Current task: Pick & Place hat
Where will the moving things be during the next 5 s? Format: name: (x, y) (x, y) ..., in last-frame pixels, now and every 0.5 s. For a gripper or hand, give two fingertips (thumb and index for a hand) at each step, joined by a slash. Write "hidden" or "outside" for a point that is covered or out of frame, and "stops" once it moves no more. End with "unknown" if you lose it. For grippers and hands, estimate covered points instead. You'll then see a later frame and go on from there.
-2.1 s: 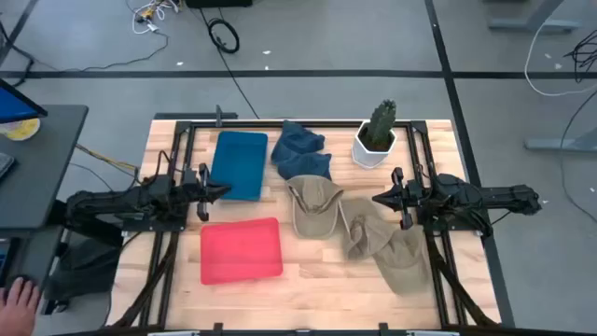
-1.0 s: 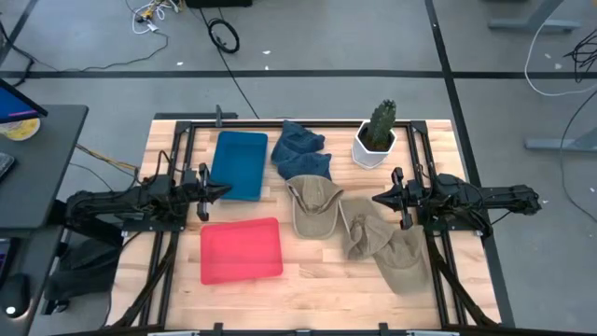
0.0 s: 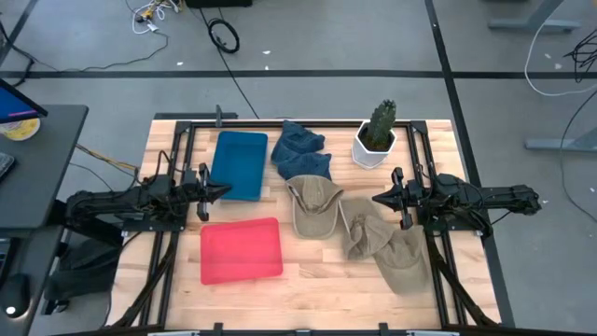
robot's left gripper: (233, 187)/(233, 187) (233, 187)/(233, 187) (233, 187)/(233, 187) (233, 187)/(233, 187) (213, 168)/(213, 168) (196, 140)/(196, 140) (215, 122)/(215, 122) (217, 119)/(218, 119) (227, 130)/(227, 133) (228, 133)/(231, 141) (229, 134)/(231, 144)
robot's right gripper: (373, 199)/(373, 199) (373, 200)/(373, 199) (373, 199)/(373, 199) (373, 199)/(373, 198) (390, 177)/(390, 177) (422, 155)/(422, 155) (446, 133)/(446, 133) (409, 128)/(409, 127) (386, 162)/(387, 160) (400, 218)/(402, 207) (411, 237)/(418, 228)

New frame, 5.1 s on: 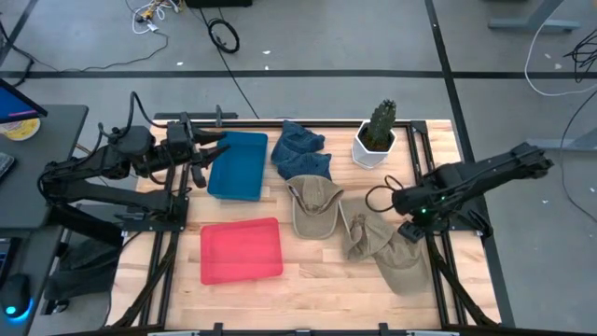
khaki baseball cap: (401, 259) (401, 259) (401, 259) (402, 260) (407, 262) (393, 245) (372, 220) (340, 182) (318, 173) (311, 177) (304, 181)
robot's left gripper: (229, 134)/(231, 144) (229, 134)/(231, 144) (229, 134)/(231, 144) (229, 134)/(231, 144) (229, 134)/(231, 144) (229, 134)/(231, 143) (229, 135)/(231, 140) (238, 146)/(237, 142) (260, 167)/(261, 161) (278, 180)/(282, 169) (289, 184)/(293, 172)
robot's right gripper: (412, 238)/(420, 230) (399, 242)/(410, 238) (400, 250)/(411, 247) (399, 254)/(404, 253) (409, 258)/(409, 258) (412, 244)/(412, 244) (377, 215)/(377, 215) (345, 183)/(345, 183) (324, 176)/(324, 176) (312, 183)/(312, 183) (309, 186)/(309, 186)

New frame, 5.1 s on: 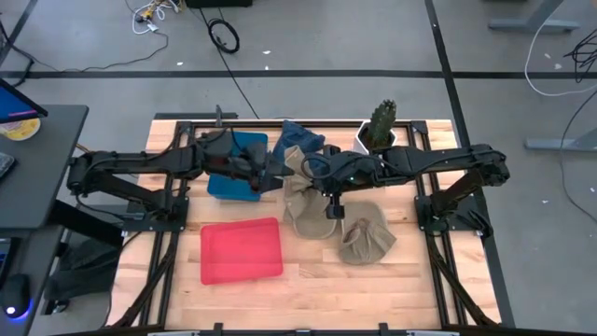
khaki baseball cap: (302, 182) (301, 183) (298, 187) (293, 188) (277, 179) (254, 150) (231, 133) (236, 143) (240, 153) (239, 158) (236, 163)
robot's left gripper: (290, 184)/(294, 172) (294, 180)/(296, 175) (295, 179)/(295, 178) (291, 174)/(291, 173) (273, 163)/(273, 163) (249, 127)/(249, 127) (237, 112)/(237, 112) (234, 127)/(235, 127) (246, 135)/(247, 135) (242, 146)/(242, 147) (237, 157)/(237, 158)
robot's right gripper: (309, 186)/(309, 186) (308, 188)/(308, 188) (307, 189)/(307, 186) (322, 195)/(322, 179) (338, 183)/(340, 169) (337, 182)/(339, 169) (332, 179)/(335, 167) (329, 178)/(331, 166) (327, 174)/(330, 162) (326, 172)/(329, 160) (326, 169)/(329, 158)

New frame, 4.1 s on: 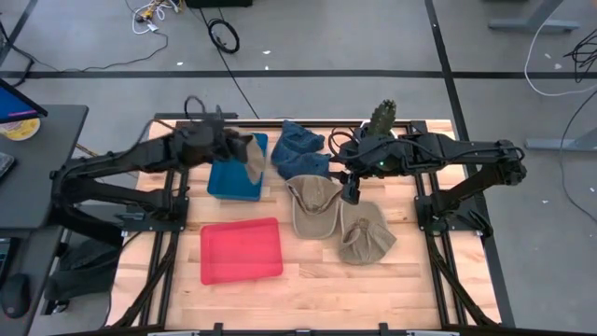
khaki baseball cap: (241, 155) (238, 159) (236, 164) (233, 168) (233, 168) (236, 167) (238, 165) stops
robot's left gripper: (251, 136)/(252, 136) (239, 148)/(240, 149) (232, 155)/(231, 156) (224, 153)/(223, 154) (221, 161)/(221, 163) (225, 171)/(225, 172) (235, 163)/(235, 165) (233, 147)/(233, 149) (238, 148)/(238, 149) (232, 140)/(233, 141) (245, 145)/(246, 146)

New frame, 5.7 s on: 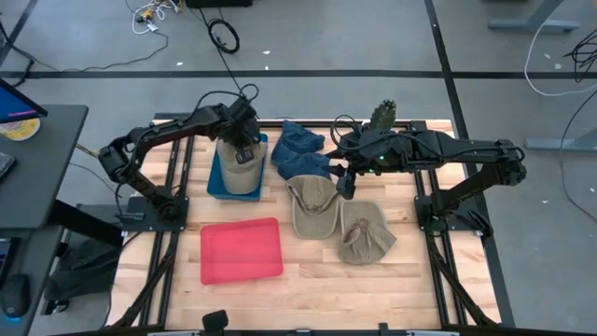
human hand: outside outside outside outside (204, 334)/(196, 328) (204, 331)/(198, 323) (200, 331)/(193, 321) (198, 331)/(185, 320) outside outside outside
robot's left gripper: (248, 142)/(249, 143) (244, 137)/(244, 139) (241, 140)/(241, 141) (246, 142)/(246, 144) (242, 134)/(243, 135) (247, 131)/(247, 133) (241, 131)/(244, 141) (236, 112)/(244, 127) (250, 115)/(261, 130) (261, 149)/(267, 168) (261, 157)/(267, 177)
robot's right gripper: (323, 168)/(327, 157) (323, 168)/(327, 157) (323, 168)/(327, 157) (323, 168)/(327, 157) (323, 168)/(327, 157) (323, 168)/(327, 157) (323, 168)/(327, 157) (331, 163)/(336, 152) (371, 181)/(377, 171) (373, 233)/(376, 223) (376, 258)/(377, 248)

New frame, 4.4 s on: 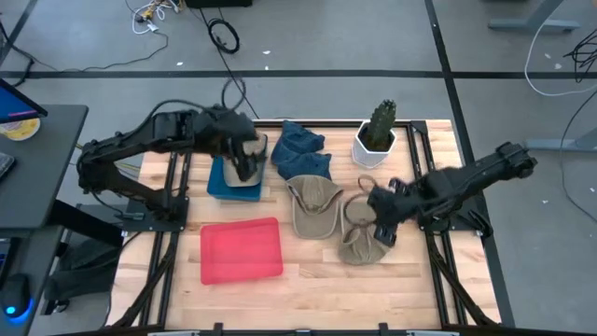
khaki baseball cap: (366, 233) (366, 233) (366, 233) (366, 233) (364, 234) (368, 238) (378, 241) (390, 243) (385, 240) (355, 229) (326, 219)
robot's left gripper: (260, 141)/(267, 159) (261, 156)/(267, 177) (261, 156)/(267, 175) (260, 155)/(268, 174) (260, 155)/(268, 174) (260, 155)/(268, 174) (261, 154)/(267, 174) (265, 152)/(271, 172) (273, 152)/(277, 173) (284, 155)/(284, 179) (292, 164)/(285, 189)
robot's right gripper: (373, 222)/(376, 212) (374, 258)/(375, 248) (378, 262)/(377, 252) (368, 267)/(365, 257) (365, 268)/(363, 256) (369, 262)/(369, 261) (384, 253)/(384, 252) (400, 249)/(400, 249) (393, 243)/(393, 243) (369, 236)/(369, 236) (337, 215)/(337, 215)

